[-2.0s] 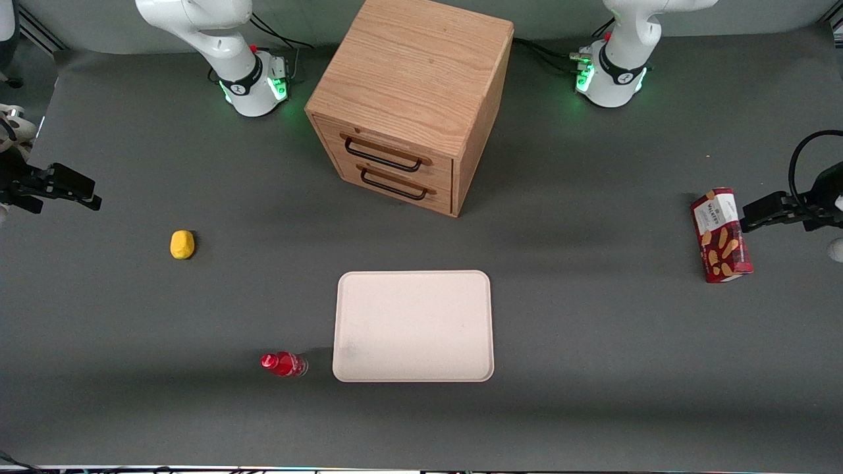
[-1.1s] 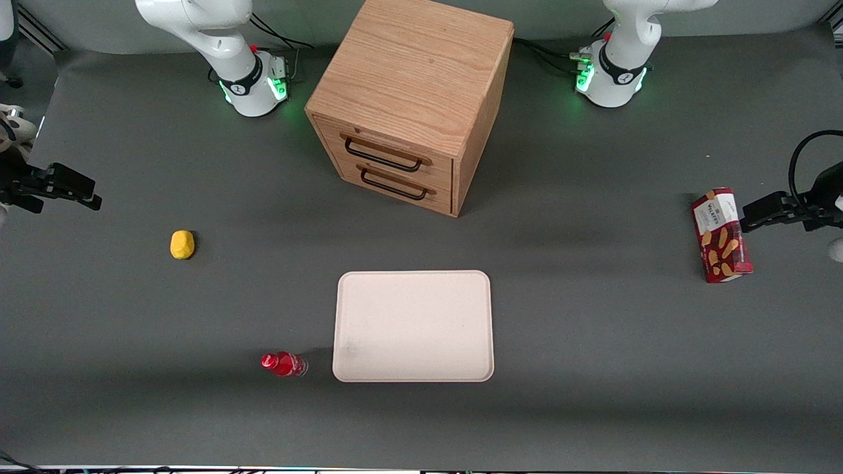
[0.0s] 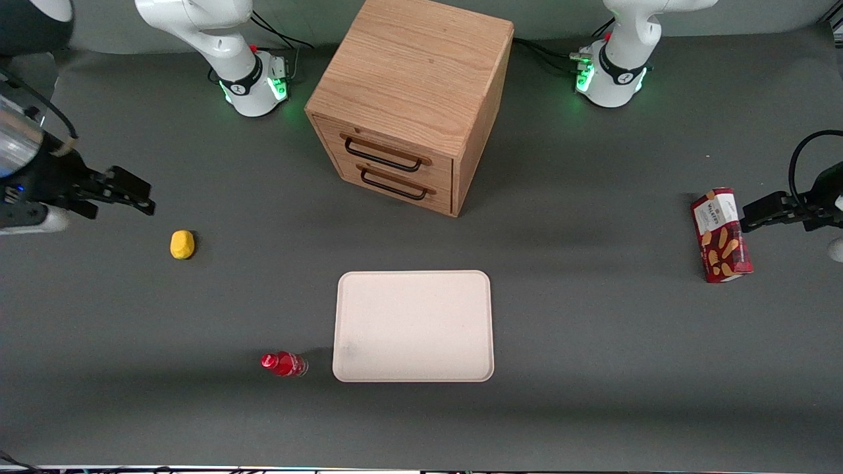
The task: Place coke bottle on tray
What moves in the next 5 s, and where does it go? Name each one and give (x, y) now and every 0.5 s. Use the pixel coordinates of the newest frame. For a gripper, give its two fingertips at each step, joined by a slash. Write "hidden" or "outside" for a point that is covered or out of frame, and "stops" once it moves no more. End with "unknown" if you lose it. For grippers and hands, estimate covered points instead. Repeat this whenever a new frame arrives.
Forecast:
red coke bottle: (285, 363) (285, 363) (285, 363) (285, 363) (285, 363) (285, 363) (285, 363) (285, 363) (285, 363) (260, 342) (260, 319)
gripper: (97, 213)/(150, 210) (168, 257)/(221, 253) (181, 303)/(231, 300) (201, 345)/(248, 343) (223, 345)/(268, 342) (240, 362)/(283, 358) (245, 364)/(287, 360) (250, 365)/(287, 362) (264, 365)/(277, 364) (246, 348)/(261, 347) (197, 302)/(215, 301)

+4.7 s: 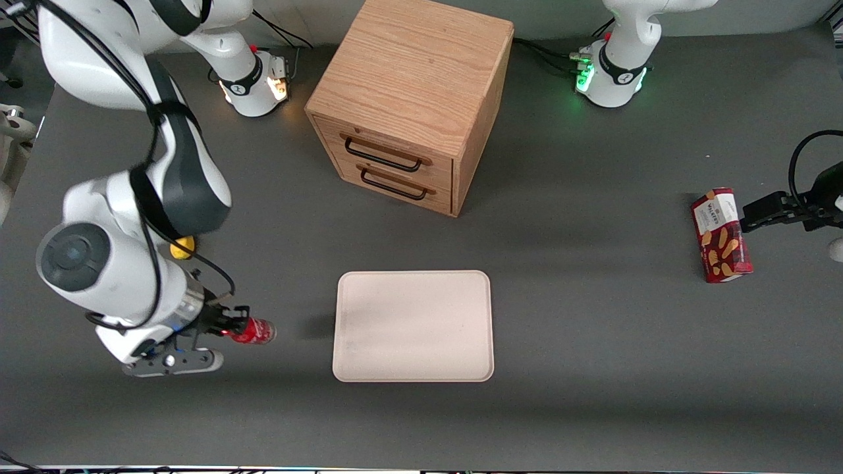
red coke bottle: (248, 330) (270, 310) (291, 290) (313, 291) (333, 323) (344, 341) stops
gripper: (225, 331)/(241, 330) (186, 286)/(204, 285) (226, 269)/(244, 268) (302, 273)/(319, 274) (319, 319)/(334, 320) (324, 337)/(338, 339) (330, 341)/(343, 343) (318, 341)/(355, 345) (276, 303)/(322, 309) (192, 210)/(249, 218) (97, 191)/(157, 190)

